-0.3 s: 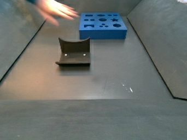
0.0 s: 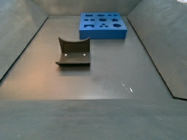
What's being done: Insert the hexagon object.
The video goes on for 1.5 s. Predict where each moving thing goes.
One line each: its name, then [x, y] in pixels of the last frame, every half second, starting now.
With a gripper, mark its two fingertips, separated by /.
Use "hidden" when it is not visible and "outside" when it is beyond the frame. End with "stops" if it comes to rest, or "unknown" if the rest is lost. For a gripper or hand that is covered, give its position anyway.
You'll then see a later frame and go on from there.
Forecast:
green hexagonal peg: hidden [122, 3] [123, 8] [120, 14]
robot gripper: outside outside [119, 9]/[129, 9] [116, 11]/[126, 11]

